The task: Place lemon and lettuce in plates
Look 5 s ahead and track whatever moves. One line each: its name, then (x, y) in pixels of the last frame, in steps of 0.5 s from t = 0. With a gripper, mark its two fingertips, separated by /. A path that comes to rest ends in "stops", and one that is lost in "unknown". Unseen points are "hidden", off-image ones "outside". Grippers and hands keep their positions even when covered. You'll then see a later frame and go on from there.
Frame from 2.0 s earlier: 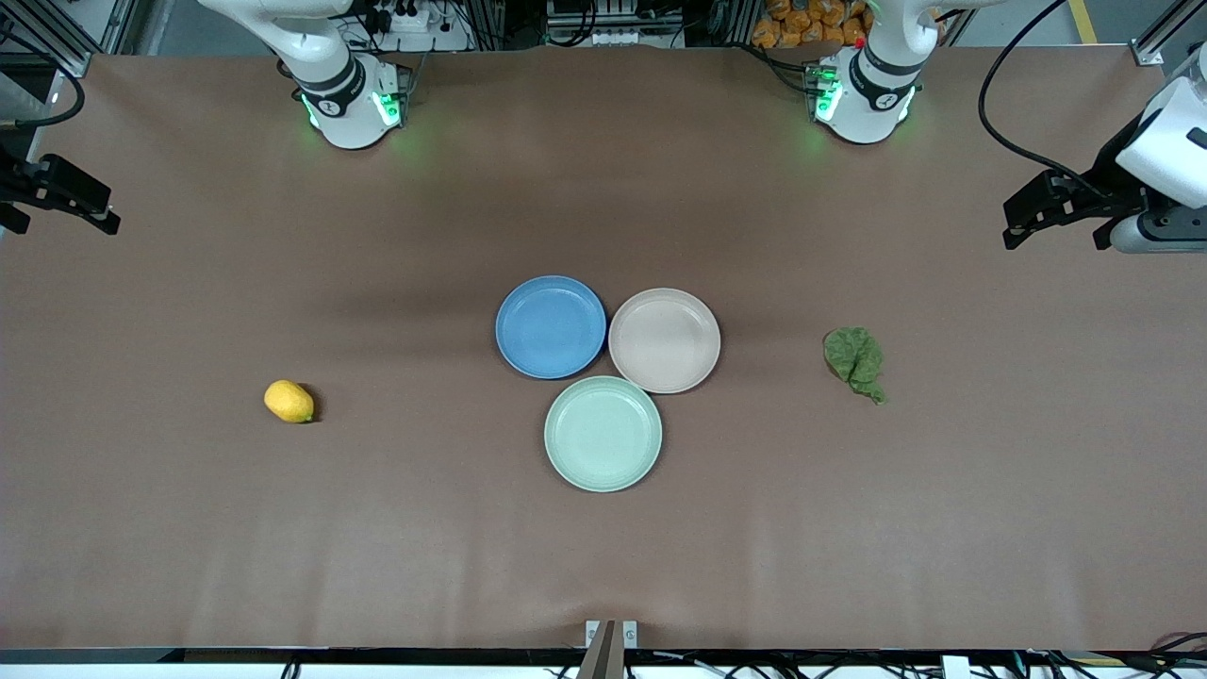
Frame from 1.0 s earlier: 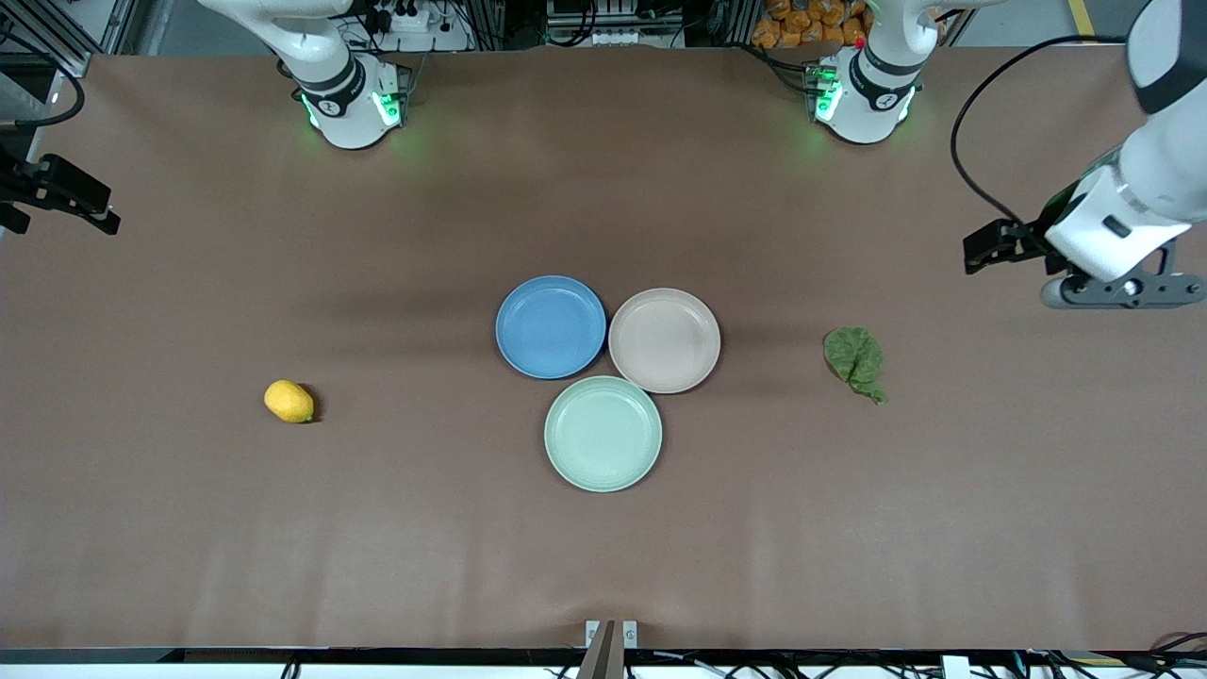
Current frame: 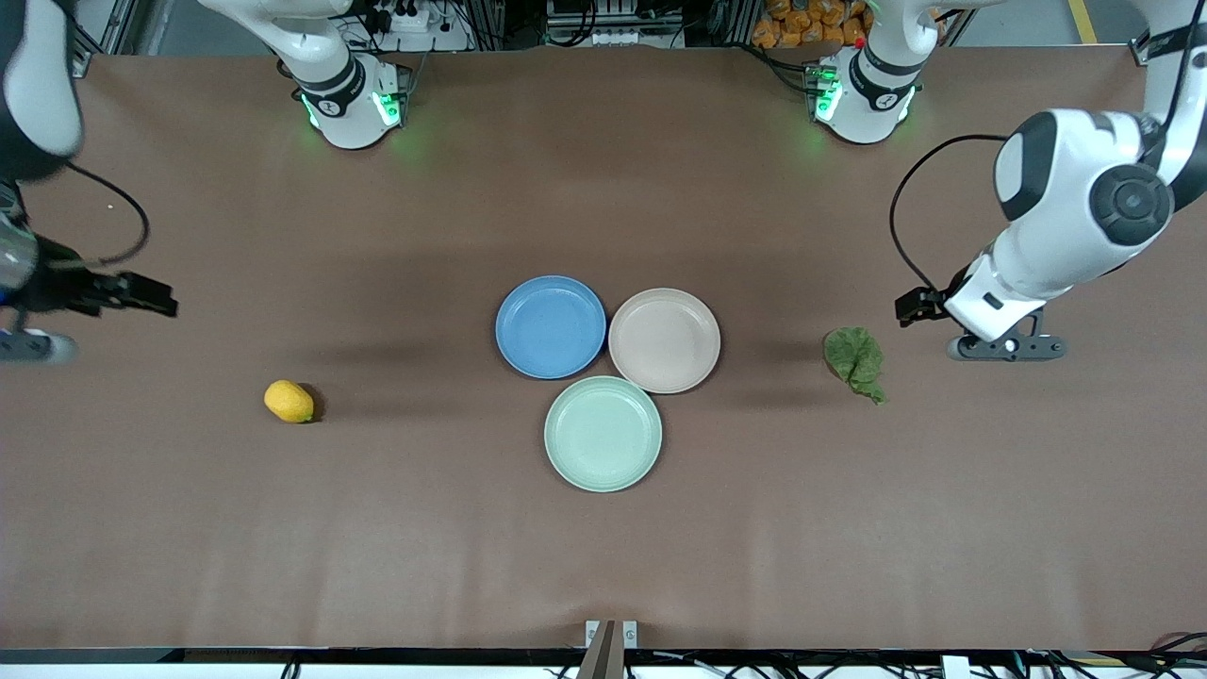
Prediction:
yellow lemon: (289, 402) (289, 402) (289, 402) (289, 402) (289, 402) (289, 402) (290, 404) (291, 404) (292, 404) (304, 399) (344, 389)
green lettuce leaf: (856, 362) (856, 362) (856, 362) (856, 362) (857, 363) (858, 366) (843, 355) (768, 344) (692, 333) hidden hidden
robot's left gripper: (904, 323)/(964, 323) (874, 338)/(928, 339) (854, 354)/(904, 355) (839, 361)/(883, 362) (843, 365)/(866, 365) (853, 370)/(856, 370) (838, 356)/(840, 356) (759, 339)/(762, 338) (685, 332)/(687, 331) (668, 340)/(682, 334) (648, 355)/(696, 341)
robot's right gripper: (104, 310)/(174, 310) (160, 353)/(222, 338) (196, 383)/(250, 354) (225, 401)/(273, 368) (243, 418)/(286, 385) (258, 424)/(299, 391) (274, 420)/(314, 388) (281, 418)/(312, 394) (285, 417)/(310, 396) (294, 409)/(321, 390) (334, 396)/(363, 379)

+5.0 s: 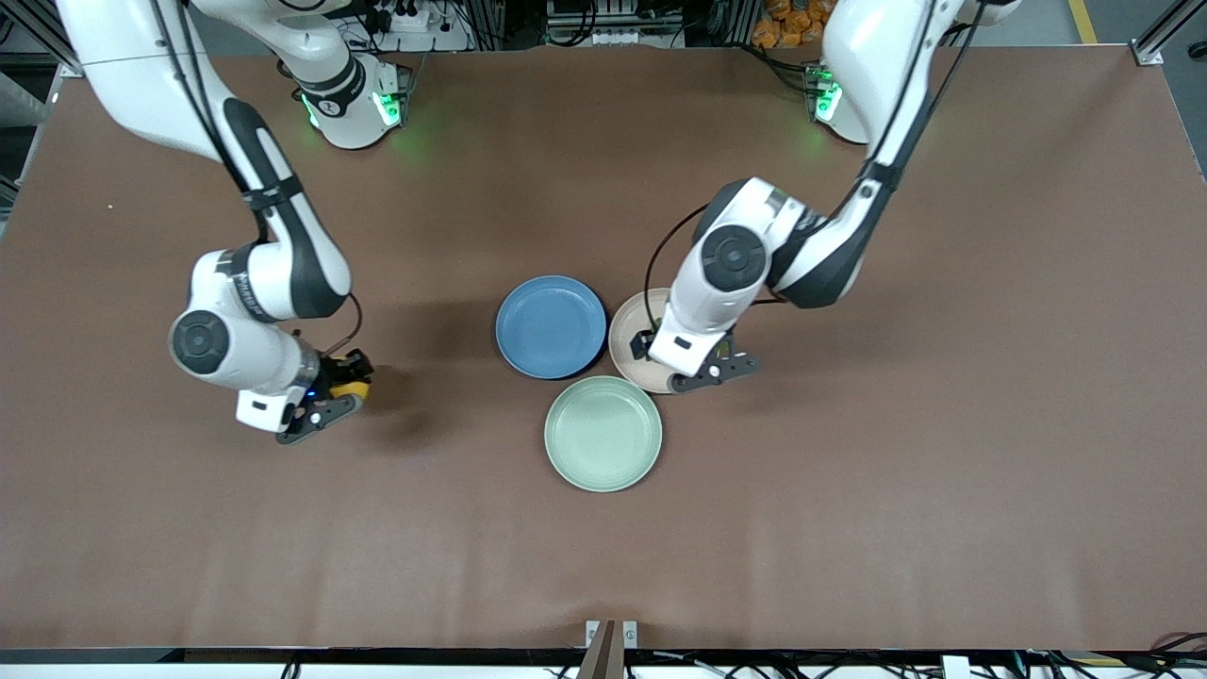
yellow lemon: (347, 389) (420, 372) (487, 350) (528, 349) (537, 355) stops
robot's left gripper: (650, 355)/(700, 341) (730, 360)/(789, 356) (842, 323)/(910, 325) (937, 282)/(1010, 282) (997, 253)/(1073, 249) (1014, 251)/(1090, 245) (1014, 250)/(1094, 245) (1016, 254)/(1096, 249) (1020, 255)/(1102, 250) (1032, 256)/(1115, 249) (1032, 255)/(1116, 249)
robot's right gripper: (337, 395)/(367, 379) (408, 372)/(441, 365) (472, 343)/(505, 343) (510, 331)/(553, 341) (484, 342)/(531, 355) (403, 372)/(451, 381) (322, 384)/(372, 391) (283, 374)/(333, 379) (260, 338)/(315, 341) (197, 324)/(264, 325) (137, 285)/(212, 282)

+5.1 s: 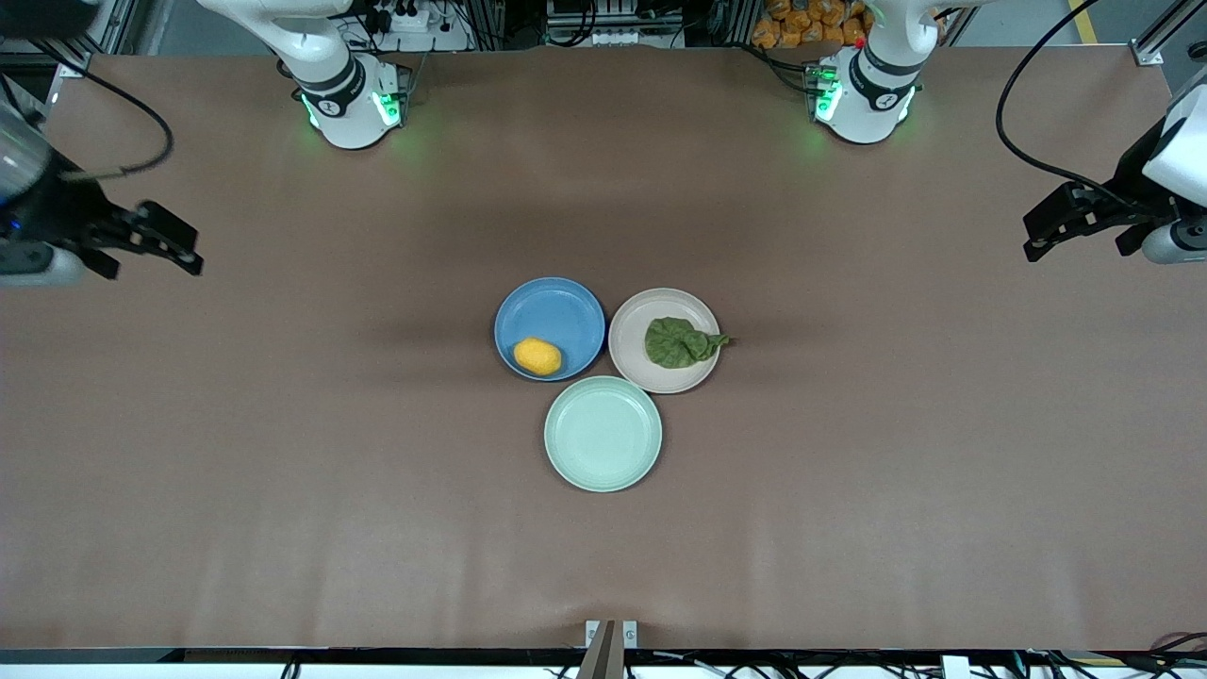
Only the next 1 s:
robot's right gripper: (119, 271)/(196, 267) (93, 242)/(173, 238) (90, 240)/(169, 236)

